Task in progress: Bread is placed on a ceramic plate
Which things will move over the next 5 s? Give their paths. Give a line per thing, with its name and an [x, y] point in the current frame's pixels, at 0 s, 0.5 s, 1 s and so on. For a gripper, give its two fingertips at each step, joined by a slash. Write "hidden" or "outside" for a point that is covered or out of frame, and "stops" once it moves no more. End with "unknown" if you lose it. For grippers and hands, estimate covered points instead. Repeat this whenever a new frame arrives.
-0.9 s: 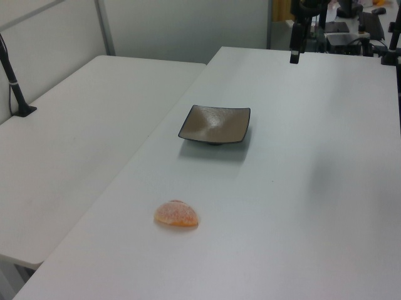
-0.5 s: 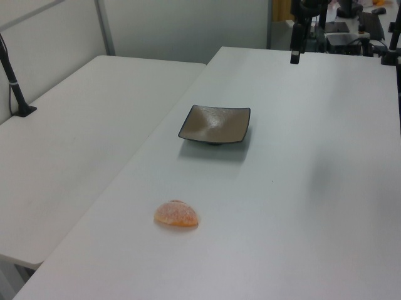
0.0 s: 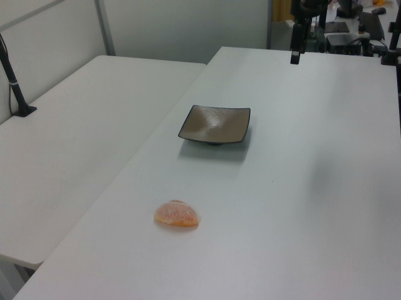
orange bread roll: [176, 214] [176, 214] [176, 214] [176, 214] [176, 214] [176, 214] [176, 214] [176, 214] [176, 214] [176, 215] [171, 204]
gripper: [300, 54]/[294, 64] [299, 54]/[297, 64] [298, 53]/[298, 63] [274, 57]/[273, 68] [225, 89]/[218, 101] [194, 126]/[184, 142] [179, 159]/[169, 177] [178, 188]/[169, 209] [180, 199]/[170, 222] [177, 208]/[173, 223] [175, 207]/[171, 216]

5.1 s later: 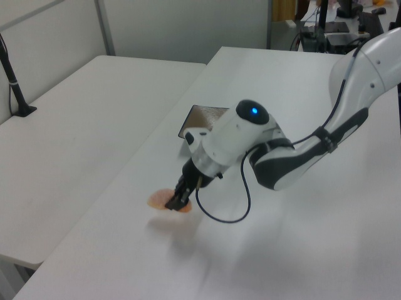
orange bread roll: [170, 201] [174, 148] [193, 110] [215, 85] [224, 94] [218, 112] [214, 123] stops
gripper: [172, 200]/[169, 209] [171, 144]/[165, 150] [195, 112]/[190, 117] [218, 84]/[214, 89] [227, 95]/[224, 100] [218, 115]/[216, 121] [216, 121]/[213, 130] [217, 114]/[212, 128] [230, 87]/[221, 100] [282, 46]/[269, 57] [320, 41]/[306, 50]

